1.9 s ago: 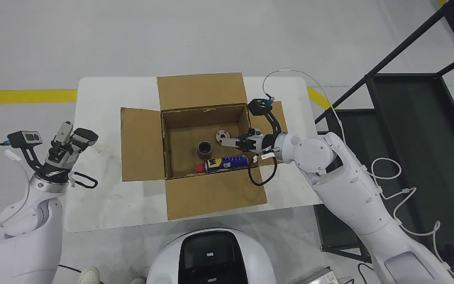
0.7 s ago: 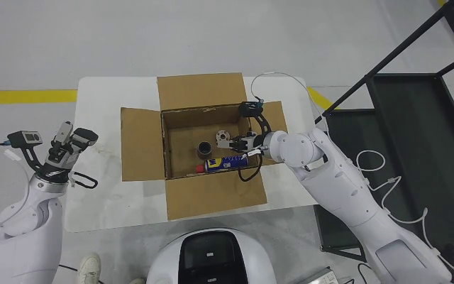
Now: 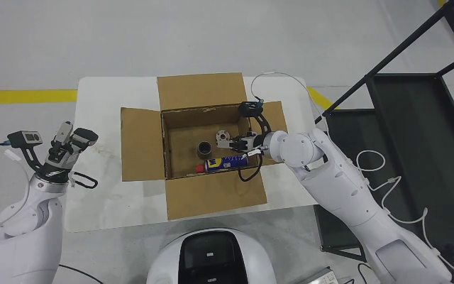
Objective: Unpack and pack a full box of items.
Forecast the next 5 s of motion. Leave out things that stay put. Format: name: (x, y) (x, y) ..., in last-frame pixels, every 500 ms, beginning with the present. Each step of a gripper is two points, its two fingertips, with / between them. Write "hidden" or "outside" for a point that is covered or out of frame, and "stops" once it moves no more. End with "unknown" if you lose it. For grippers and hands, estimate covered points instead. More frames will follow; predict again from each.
dark metal cylinder: (204, 150) (204, 150) (204, 150) (204, 150) (204, 150) (204, 150) (204, 150) (204, 150) (204, 148) (200, 143) (195, 141)
robot's right gripper: (216, 144)/(246, 139) (216, 144)/(246, 139) (216, 144)/(246, 139) (204, 151)/(230, 128) (198, 158)/(221, 131) (199, 165)/(219, 134) (197, 166)/(212, 134) (196, 165)/(211, 135) (196, 162)/(207, 141) (192, 151)/(198, 138) (191, 152)/(197, 137)

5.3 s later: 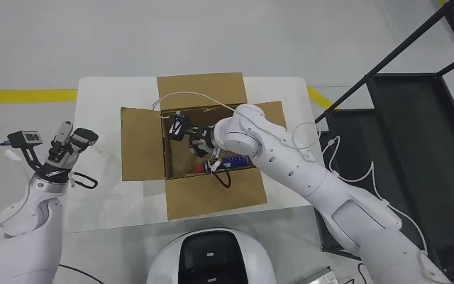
dark metal cylinder: (196, 143) (196, 143) (203, 136) (239, 128) (293, 126) (311, 127) (309, 129) (304, 132) stops
robot's right gripper: (190, 153)/(196, 137) (190, 153)/(196, 137) (190, 153)/(196, 137) (226, 138)/(235, 124) (286, 128)/(298, 120) (306, 127)/(319, 122) (301, 128)/(312, 125) (294, 130)/(306, 127) (291, 132)/(303, 130) (295, 117)/(329, 111) (264, 124)/(298, 95)

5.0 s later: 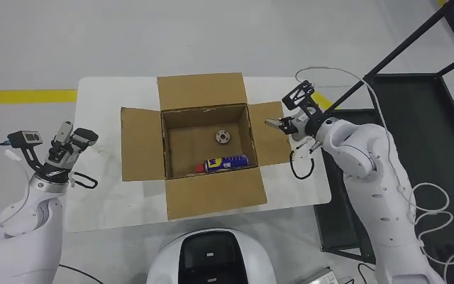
robot's right gripper: (264, 124)/(298, 95) (248, 130)/(276, 97) (248, 130)/(276, 97) (248, 130)/(276, 97) (223, 144)/(240, 105) (212, 154)/(220, 117) (211, 157)/(219, 121) (216, 159)/(223, 125) (214, 159)/(223, 127) (214, 156)/(226, 126) (214, 153)/(222, 135)

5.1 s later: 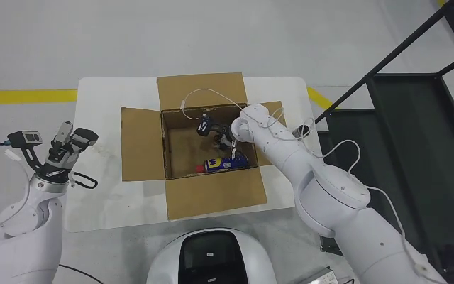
silver metal flange: (221, 139) (213, 137) (214, 143) (208, 144) (203, 143) (210, 142) (210, 142) (210, 142) (210, 142) (236, 143) (268, 145)
robot's right gripper: (215, 149)/(219, 138) (209, 143)/(211, 135) (211, 150)/(213, 142) (207, 152)/(208, 143) (200, 150)/(201, 140) (206, 150)/(208, 140) (206, 150)/(208, 140) (206, 150)/(208, 140) (206, 150)/(208, 140) (214, 146)/(216, 136) (246, 147)/(249, 137)

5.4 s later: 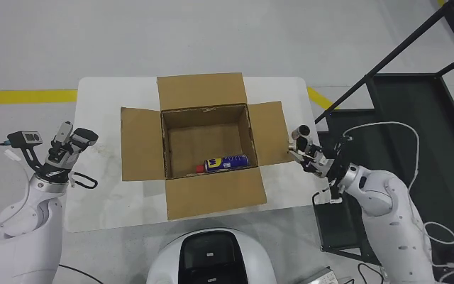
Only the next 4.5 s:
silver metal flange: (294, 146) (299, 157) (303, 164) (302, 158) (300, 155) (298, 155) (298, 155) (298, 155) hidden (298, 155)
robot's right gripper: (286, 152)/(291, 144) (298, 162)/(304, 156) (294, 166)/(301, 161) (297, 158)/(304, 154) (294, 155)/(301, 151) (288, 159)/(306, 149) (290, 158)/(317, 142) (278, 143)/(309, 115) (226, 158)/(239, 119) (221, 156)/(233, 118)

